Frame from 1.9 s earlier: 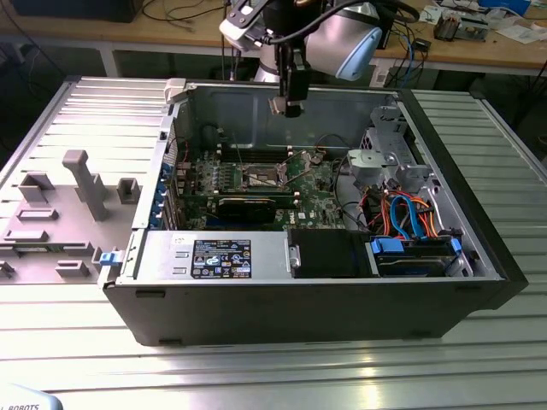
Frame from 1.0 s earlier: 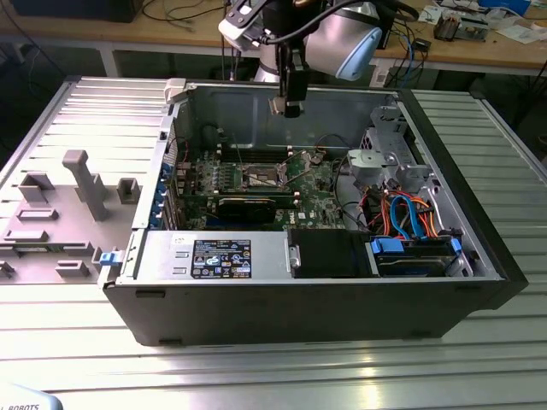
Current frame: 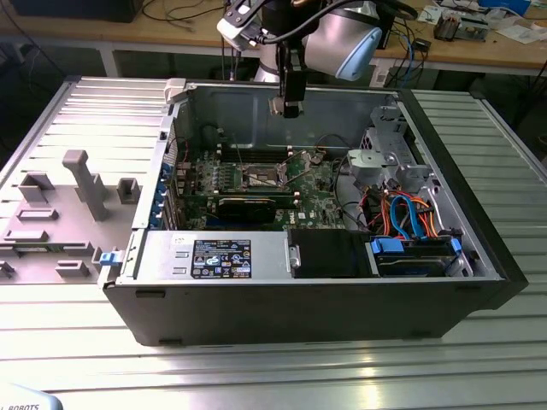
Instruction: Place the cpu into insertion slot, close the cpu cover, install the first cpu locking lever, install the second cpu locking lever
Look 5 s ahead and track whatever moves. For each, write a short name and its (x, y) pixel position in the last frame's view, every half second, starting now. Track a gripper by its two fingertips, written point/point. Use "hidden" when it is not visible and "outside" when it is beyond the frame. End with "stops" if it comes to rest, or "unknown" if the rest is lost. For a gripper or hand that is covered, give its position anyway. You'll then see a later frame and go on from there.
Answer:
silver cpu chip: (286, 106) (286, 106) (285, 107) (284, 109) (284, 112) (283, 117) (282, 121) (282, 124) stops
gripper: (290, 116)/(286, 99) (290, 116)/(286, 99) (287, 117)/(284, 101) (286, 120)/(284, 104) (286, 120)/(284, 104) (285, 126)/(284, 110) (284, 133)/(283, 116) (284, 135)/(283, 118) stops

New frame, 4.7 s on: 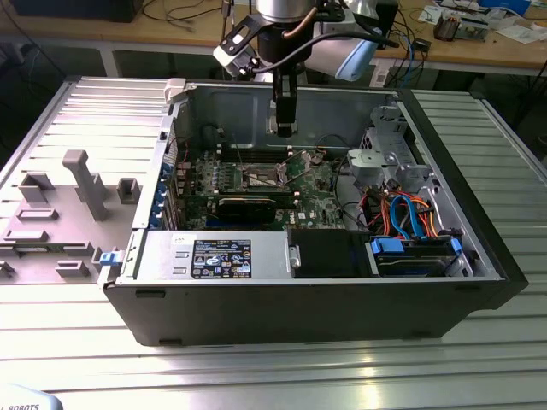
silver cpu chip: (282, 124) (281, 128) (279, 132) (278, 135) (278, 135) (278, 136) (278, 136) (278, 137) (278, 137) (277, 138) (276, 141)
gripper: (284, 135)/(283, 119) (280, 141)/(280, 125) (280, 144)/(279, 128) (280, 145)/(279, 128) (280, 145)/(279, 129) (280, 146)/(279, 129) (280, 146)/(279, 130) (280, 147)/(279, 130) (280, 147)/(279, 130) (279, 147)/(279, 131) (277, 151)/(276, 134)

